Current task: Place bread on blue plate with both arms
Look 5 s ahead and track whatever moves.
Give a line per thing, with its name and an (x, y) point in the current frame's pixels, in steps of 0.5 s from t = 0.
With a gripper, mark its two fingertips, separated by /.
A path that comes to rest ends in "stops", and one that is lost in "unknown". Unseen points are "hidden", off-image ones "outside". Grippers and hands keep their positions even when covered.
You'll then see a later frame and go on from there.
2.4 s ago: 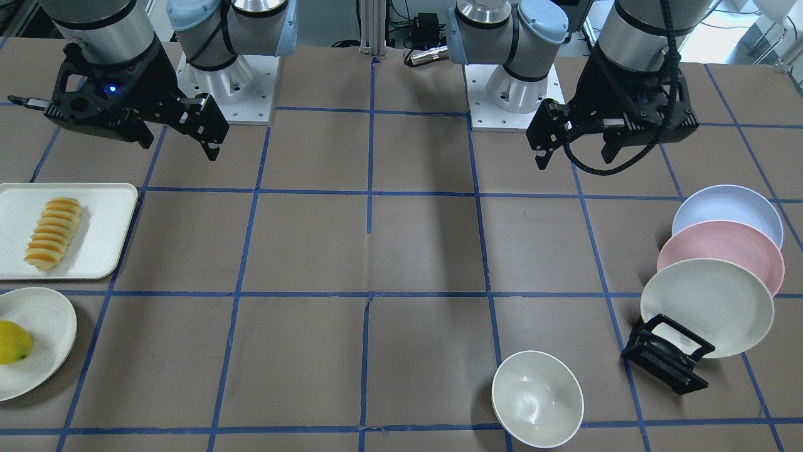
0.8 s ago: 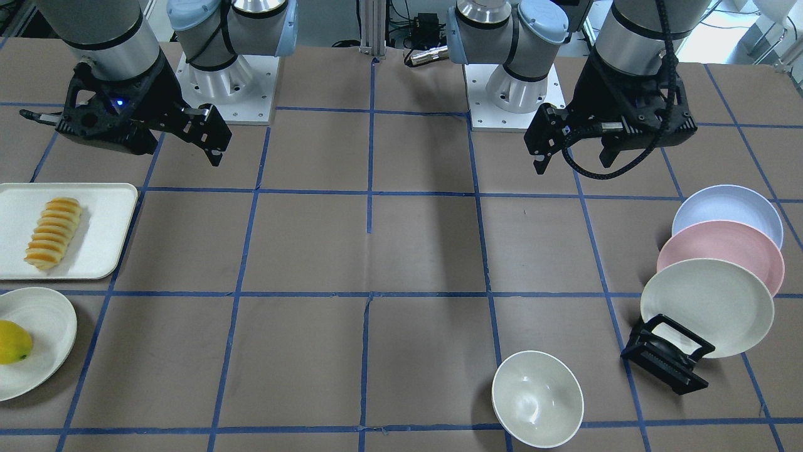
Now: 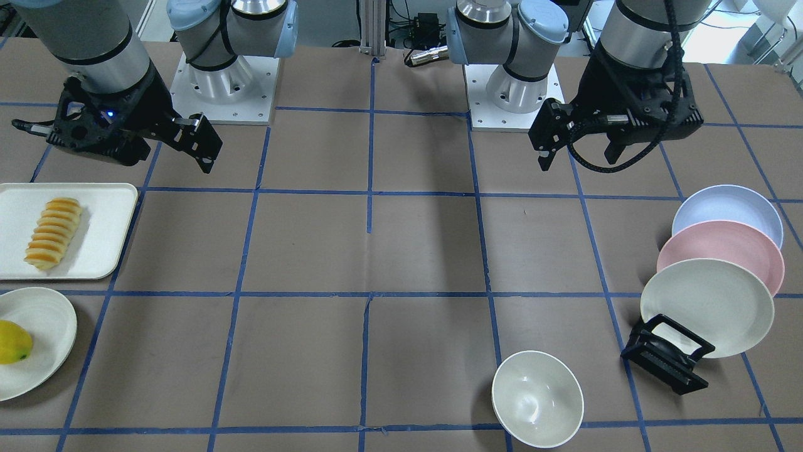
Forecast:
ridged yellow bread loaf: (54, 232) (54, 232) (54, 232) (54, 232) (54, 232) (54, 232) (55, 232) (55, 231) (43, 225) (26, 219) (46, 214)
robot's left gripper: (605, 161)/(545, 167) (663, 152)/(603, 158) (793, 129)/(748, 145) outside/(780, 181) outside/(765, 203) (784, 195)/(750, 212) (776, 199)/(749, 216) (761, 209)/(759, 210) (774, 204)/(774, 204) (786, 187)/(786, 187) (779, 199)/(777, 201)
robot's right gripper: (207, 168)/(149, 156) (126, 178)/(68, 168) (57, 201)/(6, 190) (42, 228)/outside (55, 243)/(15, 234) (72, 243)/(34, 234) (70, 238)/(32, 229) (63, 235)/(49, 232) (50, 230)/(42, 228) (22, 222)/(17, 221) (44, 221)/(38, 220)

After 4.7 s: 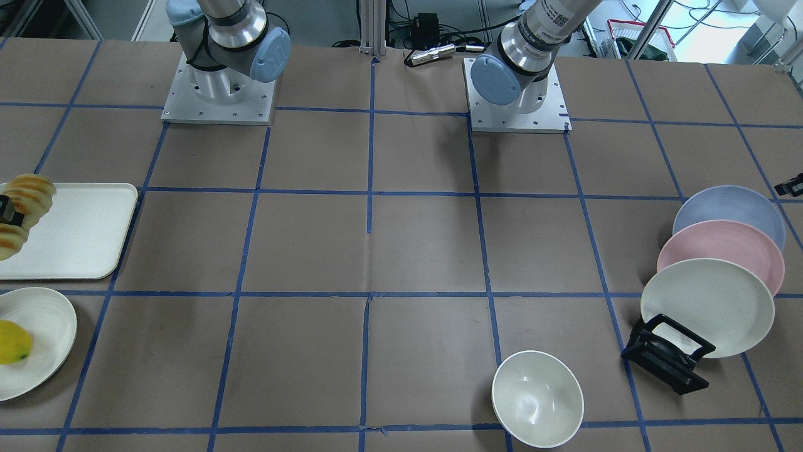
ridged yellow bread loaf: (18, 216) (71, 213) (120, 209) (154, 209) (184, 209) (203, 209) (211, 208) (217, 207) (217, 207) (231, 211) (254, 218)
blue plate: (729, 225) (729, 225) (730, 224) (736, 217) (744, 208) (712, 203) (647, 200) (565, 212) (449, 254) (399, 270) (384, 271)
robot's left gripper: (781, 190)/(781, 190) (783, 204)/(771, 210) (778, 208)/(767, 213) (772, 212)/(772, 212) (786, 202)/(786, 202) (792, 152)/(792, 152) (743, 146)/(743, 146) (605, 223)/(605, 223) (481, 265)/(481, 265) (424, 264)/(424, 264) (412, 264)/(412, 264)
robot's right gripper: (20, 220)/(14, 220) (72, 217)/(66, 216) (125, 213)/(119, 212) (172, 212)/(166, 210) (198, 212)/(192, 211) (212, 212)/(206, 211) (223, 211)/(217, 209) (223, 211)/(217, 209) (222, 210)/(217, 209) (225, 209)/(219, 207) (249, 214)/(244, 213)

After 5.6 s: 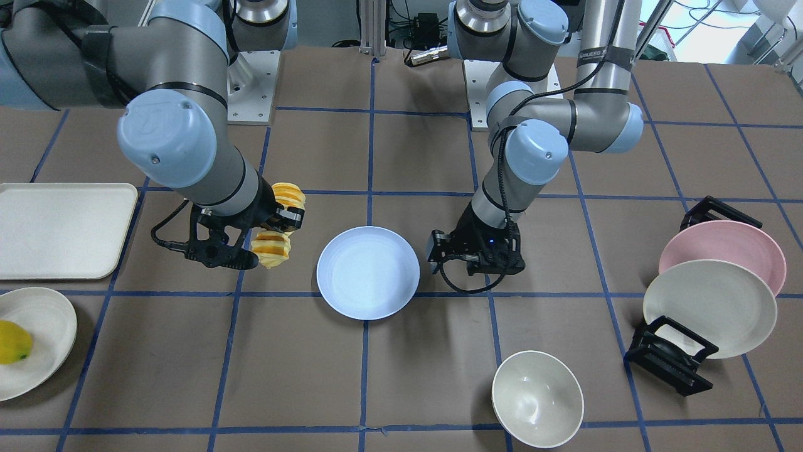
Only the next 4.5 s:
ridged yellow bread loaf: (279, 225) (324, 243) (367, 261) stops
robot's left gripper: (462, 272)/(435, 270) (568, 220)/(516, 221) (596, 168)/(536, 165) (607, 176)/(544, 175) (600, 165)/(540, 165) stops
robot's right gripper: (283, 227)/(277, 226) (332, 251)/(327, 250) (370, 260)/(365, 259) (375, 259)/(370, 259) (388, 260)/(362, 258) (388, 259)/(342, 255) (300, 243)/(246, 235) (214, 191)/(154, 178) (228, 162)/(169, 152) (230, 164)/(171, 155)

